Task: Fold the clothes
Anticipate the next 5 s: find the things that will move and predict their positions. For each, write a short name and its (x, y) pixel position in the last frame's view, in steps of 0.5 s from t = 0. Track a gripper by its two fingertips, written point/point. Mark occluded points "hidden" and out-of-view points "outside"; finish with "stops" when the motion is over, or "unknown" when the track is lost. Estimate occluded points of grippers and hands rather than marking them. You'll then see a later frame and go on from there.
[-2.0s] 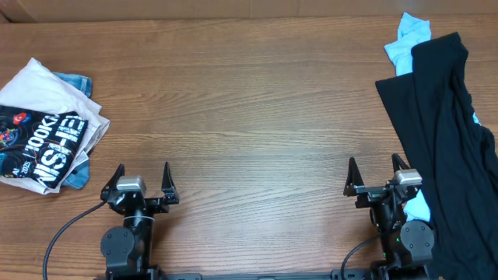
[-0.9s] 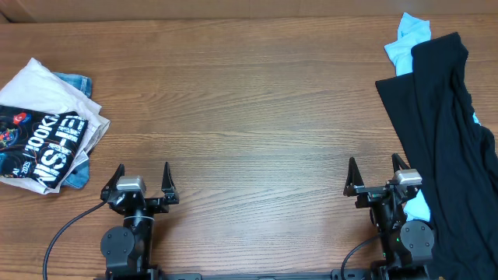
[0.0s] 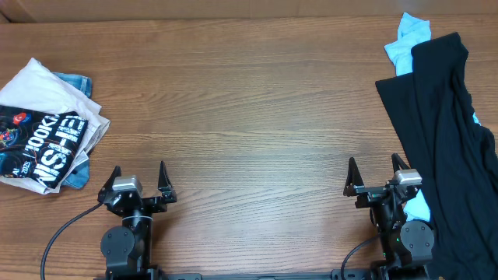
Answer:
black t-shirt: (450, 152) (450, 152) (450, 152) (450, 152) (450, 152) (450, 152) (450, 152) (447, 151) (432, 145) (406, 137) (380, 129)
light blue shirt: (436, 144) (436, 144) (436, 144) (436, 144) (436, 144) (436, 144) (436, 144) (438, 145) (440, 149) (439, 153) (437, 157)
robot's left gripper: (121, 168)/(162, 163) (123, 164)/(165, 162) (119, 155)/(162, 150) (131, 149)/(170, 143) (133, 148)/(172, 142) (133, 148)/(172, 142) (133, 148)/(172, 142) (133, 147)/(172, 141) (133, 144)/(172, 138) (133, 144)/(172, 138) (156, 140)/(192, 138)
robot's right gripper: (352, 159)/(392, 155) (359, 155)/(400, 155) (362, 129)/(404, 133) (356, 115)/(394, 121) (394, 131)/(427, 154) (389, 118)/(421, 137) (387, 117)/(410, 126) (404, 122)/(404, 122) (356, 48)/(356, 48) (310, 47)/(334, 46) (328, 131)/(362, 138)

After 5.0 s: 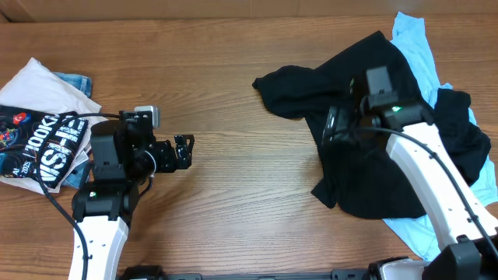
black t-shirt: (380, 129) (379, 129) (373, 125) (342, 109) (333, 114) (331, 115) (331, 112) (285, 98) (268, 94) (263, 94) (259, 94)
light blue shirt: (437, 157) (437, 157) (435, 157) (416, 160) (414, 160) (414, 160) (414, 160) (411, 164) stops
robot's left gripper: (156, 140)/(192, 138) (158, 140)/(193, 138) (158, 141)/(193, 139) (158, 141)/(193, 139) (178, 143)/(212, 145) (230, 164)/(261, 159) (262, 168)/(262, 168) (154, 82)/(169, 72) (216, 131)/(248, 120) (258, 157)/(274, 151) (203, 136)/(203, 135)
robot's right gripper: (328, 131)/(362, 138) (324, 175)/(351, 185) (326, 185)/(329, 186) (257, 158)/(265, 155) (282, 152)/(317, 152) (342, 147)/(376, 162) (345, 151)/(380, 168) (357, 151)/(386, 167) stops

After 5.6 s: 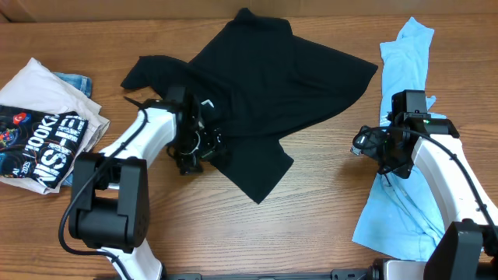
black t-shirt: (254, 95) (253, 95) (252, 96) (231, 103) (226, 105) (226, 105) (231, 93) (241, 112) (243, 127) (242, 56) (255, 38)
robot's left gripper: (202, 170)/(229, 153) (213, 165)/(235, 155) (217, 164)/(217, 164) (156, 160)/(156, 160) (155, 160)/(155, 160) (156, 159)/(156, 159) (133, 126)/(134, 126) (55, 107)/(55, 107) (57, 77)/(58, 77) outside (133, 66)/(133, 66)
robot's right gripper: (355, 150)/(387, 166) (355, 150)/(387, 166) (355, 149)/(388, 165) (348, 140)/(375, 153) (334, 137)/(357, 144) (338, 140)/(338, 140) (373, 93)/(373, 93) (447, 76)/(447, 76) (427, 50)/(427, 50) outside (423, 72)/(423, 72)

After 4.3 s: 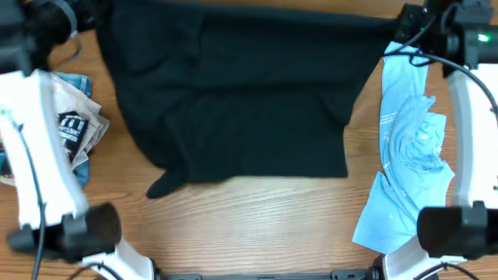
black t-shirt: (237, 89) (249, 6) (265, 86) (263, 107) (258, 105) (257, 93) stops
robot's left gripper: outside outside (168, 131)/(168, 131) (166, 191)/(167, 191) (151, 175)/(151, 175) (149, 126)/(151, 125) (158, 109)/(162, 107) (161, 111)/(166, 109) (155, 114)/(182, 101) (136, 135)/(165, 118) (141, 144)/(157, 135)
robot's right gripper: (403, 23)/(403, 23) (462, 16)/(462, 16) (393, 133)/(393, 133) (387, 174)/(388, 174) (392, 166)/(392, 166) (384, 121)/(384, 121) (379, 118)/(379, 118) (375, 115)/(375, 115) (367, 110)/(383, 117) (364, 127)/(383, 135) (363, 131)/(383, 139)

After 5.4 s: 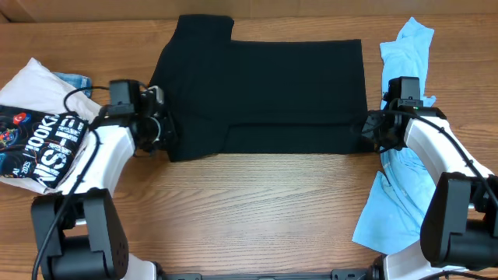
black t-shirt: (257, 93) (257, 93) (257, 93) (257, 93) (257, 93) (257, 93) (257, 93) (256, 93) (254, 93) (237, 103) (233, 105)
robot's left gripper: (171, 131)/(180, 128) (162, 126)/(187, 119) (170, 125)/(189, 120) (176, 100)/(178, 100) (164, 125)/(188, 115) (121, 153)/(145, 137) (135, 149)/(151, 139) (144, 146)/(152, 142) (137, 143)/(137, 143) (122, 163)/(122, 163) (118, 164)/(118, 164)
robot's right gripper: (366, 133)/(376, 137) (365, 136)/(377, 141) (364, 138)/(377, 143) (364, 138)/(377, 143) (364, 138)/(377, 143) (364, 139)/(377, 144) (363, 142)/(376, 147) (363, 142)/(376, 147) (363, 143)/(376, 148) (363, 148)/(376, 153) (347, 128)/(361, 133)

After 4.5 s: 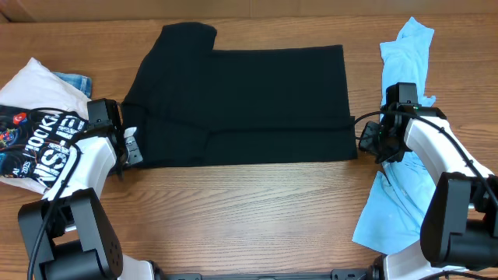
black t-shirt: (237, 103) (233, 105) (233, 105) (233, 104) (234, 106) (235, 107) (235, 115) (237, 133) (241, 136) stops
robot's left gripper: (122, 163)/(122, 163) (118, 164)/(118, 164) (120, 163)/(120, 163) (120, 163)/(120, 163) (120, 163)/(120, 163) (119, 164)/(120, 163) (114, 183)/(114, 183) (107, 192)/(108, 191) (96, 184)/(111, 174) (123, 116)/(152, 105) (132, 67)/(159, 59)
robot's right gripper: (363, 148)/(376, 153) (347, 128)/(361, 133) (340, 123)/(340, 123) (350, 104)/(351, 104) (352, 142)/(363, 147) (344, 150)/(354, 154) (364, 176)/(364, 176) (367, 186)/(368, 186) (371, 169)/(381, 173) (355, 144)/(369, 150) (353, 144)/(368, 149)

